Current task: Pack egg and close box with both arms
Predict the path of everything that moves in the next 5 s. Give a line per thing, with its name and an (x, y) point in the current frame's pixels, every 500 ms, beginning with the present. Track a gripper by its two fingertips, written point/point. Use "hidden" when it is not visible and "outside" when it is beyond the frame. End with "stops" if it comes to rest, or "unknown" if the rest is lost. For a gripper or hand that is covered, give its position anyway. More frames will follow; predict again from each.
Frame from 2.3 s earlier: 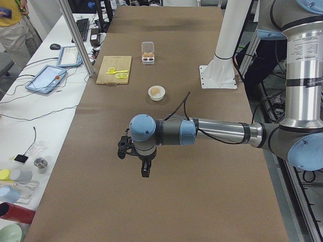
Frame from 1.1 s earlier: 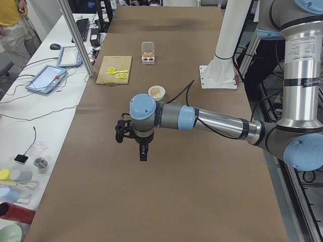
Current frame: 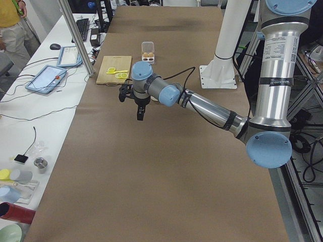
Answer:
robot's left gripper: (141, 120)/(144, 106) (143, 113)/(146, 99) (146, 100)/(147, 87) (152, 80)/(152, 69) (156, 77)/(155, 67) (153, 84)/(154, 75) (151, 88)/(153, 80) (149, 89)/(151, 82) (149, 92)/(150, 84) (153, 95)/(153, 87) (156, 94)/(155, 86)

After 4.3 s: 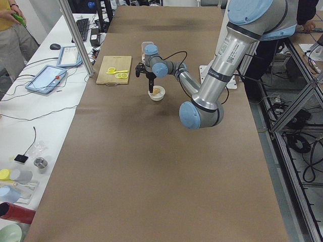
robot's left gripper: (151, 93)/(152, 85) (154, 96)/(154, 87) (157, 93)/(155, 85) (159, 94)/(157, 86) (162, 96)/(160, 88) (162, 95)/(160, 88) (161, 94)/(159, 87) (159, 95)/(157, 87) (158, 95)/(156, 88) stops

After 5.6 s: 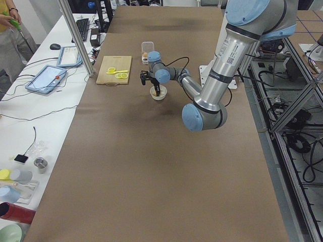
brown egg: (157, 93) (157, 89) (157, 86) (156, 77) (153, 71) (149, 64) (146, 59) (147, 58) (147, 57) (149, 56) (151, 55)
robot's left gripper: (158, 96)/(157, 92) (158, 96)/(157, 91) (158, 89)/(157, 84) (157, 80)/(156, 75) (153, 74)/(152, 69) (149, 67)/(148, 63) (147, 60)/(145, 57) (146, 60)/(144, 56) (146, 60)/(146, 55) (149, 58)/(148, 53) (150, 57)/(150, 53)

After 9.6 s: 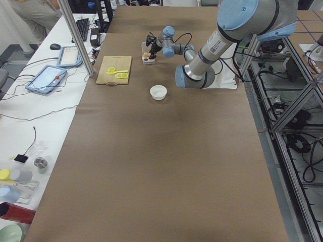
robot's left gripper: (149, 59)/(150, 54) (149, 58)/(150, 51) (146, 56)/(148, 48) (143, 62)/(145, 53) (141, 71)/(143, 61) (137, 82)/(140, 71) (129, 94)/(133, 83) (124, 103)/(128, 92) (118, 114)/(124, 103) (110, 126)/(118, 115) (101, 145)/(113, 133)

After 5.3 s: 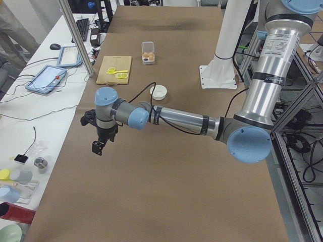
robot's left gripper: (100, 155)/(112, 143) (105, 171)/(116, 156) (111, 176)/(121, 160) (113, 178)/(123, 162) (114, 181)/(123, 163) (114, 182)/(123, 164) (113, 181)/(122, 164) stops
robot's right gripper: (158, 7)/(157, 6) (157, 7)/(157, 8) (156, 9)/(156, 9) (154, 12)/(154, 12) (153, 17)/(153, 17) (151, 21)/(151, 21) (148, 26)/(148, 26) (147, 32)/(147, 32) (148, 37)/(148, 37) (146, 41)/(146, 41) (146, 44)/(146, 44)

